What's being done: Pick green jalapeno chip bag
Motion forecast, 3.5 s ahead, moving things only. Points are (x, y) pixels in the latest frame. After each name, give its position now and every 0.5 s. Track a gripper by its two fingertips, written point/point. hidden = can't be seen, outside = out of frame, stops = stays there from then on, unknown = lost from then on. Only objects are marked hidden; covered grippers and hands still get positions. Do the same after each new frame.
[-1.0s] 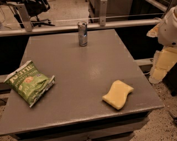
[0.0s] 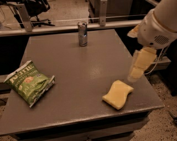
green jalapeno chip bag: (29, 83) (29, 83) (29, 83) (29, 83) (28, 83) (27, 83) (29, 79) (32, 75)
robot gripper: (132, 80)/(128, 35) (99, 88)/(99, 44) (66, 95)/(69, 53) (42, 100)/(47, 62) (34, 98)/(39, 71) (27, 97)/(31, 80) (26, 91)/(29, 80) (28, 84)/(30, 77)

